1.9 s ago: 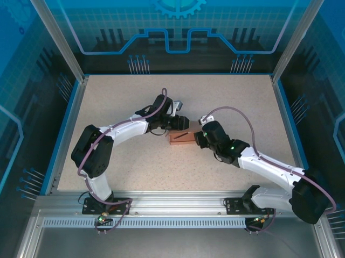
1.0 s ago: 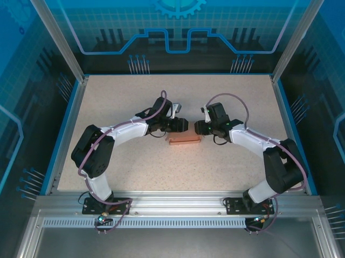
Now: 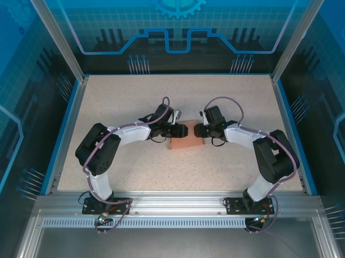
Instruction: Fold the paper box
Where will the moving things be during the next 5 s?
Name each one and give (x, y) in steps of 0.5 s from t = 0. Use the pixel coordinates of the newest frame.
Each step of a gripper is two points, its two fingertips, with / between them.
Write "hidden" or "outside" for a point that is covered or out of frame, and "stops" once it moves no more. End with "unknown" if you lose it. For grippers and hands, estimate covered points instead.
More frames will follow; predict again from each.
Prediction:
robot's left gripper: (179, 133)/(187, 133) (177, 127)/(186, 127) (160, 111)/(175, 113) (147, 110)/(165, 112) (163, 116)/(178, 118) (173, 123)/(184, 124) (175, 136)/(185, 137) (176, 133)/(185, 134) (177, 135)/(184, 136) (177, 133)/(182, 134) (175, 134)/(180, 134)
robot's right gripper: (197, 131)/(204, 130) (197, 124)/(207, 121) (207, 114)/(223, 108) (218, 111)/(239, 109) (213, 120)/(232, 118) (206, 126)/(224, 123) (204, 132)/(222, 129) (202, 144)/(210, 145) (200, 144)/(205, 145) (200, 142)/(203, 143) (199, 139)/(201, 140)

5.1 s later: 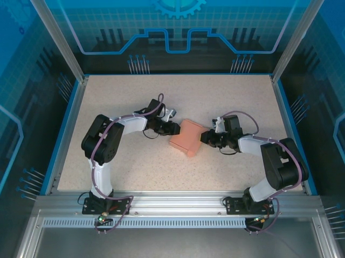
robot's left gripper: (175, 134)/(180, 133) (175, 134)/(180, 133) (176, 134)/(181, 133) (176, 134)/(181, 134) (177, 134)/(182, 134) (179, 134)/(183, 133) (179, 135)/(183, 134) (179, 136)/(183, 134) (178, 135)/(184, 133) (174, 131)/(182, 130) (165, 133)/(177, 137)
robot's right gripper: (199, 139)/(201, 140) (199, 135)/(200, 136) (199, 133)/(201, 134) (199, 134)/(201, 135) (199, 133)/(200, 134) (198, 129)/(199, 130) (196, 129)/(198, 129) (194, 128)/(196, 128) (192, 127)/(194, 127) (189, 126)/(191, 126) (187, 125)/(189, 126)

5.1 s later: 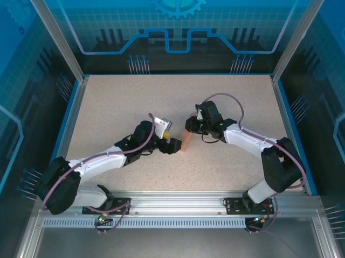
robot's left gripper: (169, 135)/(181, 141) (176, 136)/(189, 147) (178, 134)/(188, 143) (181, 136)/(188, 142) (179, 134)/(185, 139) (175, 133)/(179, 139) stops
robot's right gripper: (187, 125)/(189, 126) (186, 125)/(188, 126) (186, 125)/(188, 126) (186, 125)/(190, 126) (194, 118)/(202, 120) (199, 113)/(207, 109) (199, 120)/(203, 113) (199, 118)/(200, 115) (198, 118)/(198, 118) stops

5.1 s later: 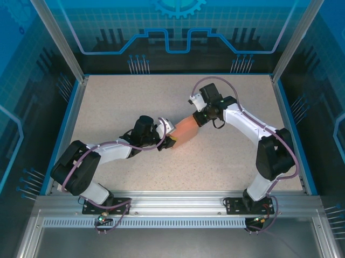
robot's left gripper: (173, 133)/(176, 139) (172, 134)/(176, 139) (173, 133)/(176, 139) (171, 131)/(176, 139) (170, 130)/(177, 140) (163, 124)/(173, 133) (156, 135)/(163, 138) (159, 135)/(163, 138) (161, 136)/(163, 137) stops

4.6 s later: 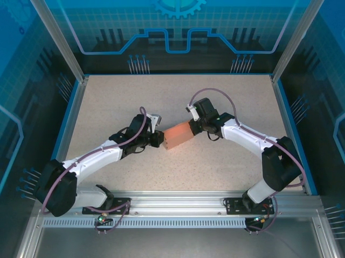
robot's left gripper: (162, 136)/(163, 136) (162, 134)/(163, 134) (164, 135)/(164, 135) (164, 135)/(165, 135) (164, 135)/(166, 135) (164, 135)/(168, 135) (159, 132)/(171, 133) (156, 121)/(168, 121) (161, 127)/(172, 127) stops
robot's right gripper: (193, 123)/(194, 123) (193, 124)/(194, 123) (194, 123)/(194, 123) (194, 123)/(194, 123) (195, 124)/(195, 124) (195, 124)/(195, 124) (194, 125)/(194, 124) (194, 125)/(194, 124) (194, 125)/(194, 124) (194, 126)/(197, 125) (195, 127)/(201, 124)

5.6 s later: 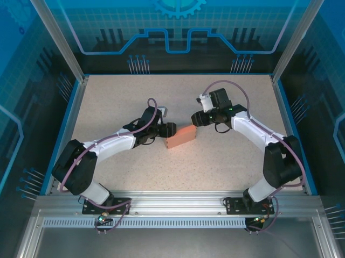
robot's left gripper: (163, 128)/(174, 128) (163, 128)/(174, 128) (162, 128)/(174, 129) (156, 127)/(168, 126) (156, 134)/(166, 132) (156, 134)/(166, 132) (155, 133)/(166, 131) (158, 138)/(166, 136) (161, 135)/(168, 134) (163, 131)/(170, 130) (163, 131)/(170, 130)
robot's right gripper: (193, 120)/(200, 117) (193, 123)/(199, 121) (193, 124)/(199, 123) (193, 124)/(199, 123) (193, 124)/(199, 123) (193, 125)/(199, 124) (193, 125)/(199, 124) (193, 125)/(199, 124) (195, 126)/(201, 124) (198, 125)/(204, 124) (198, 128)/(203, 127)

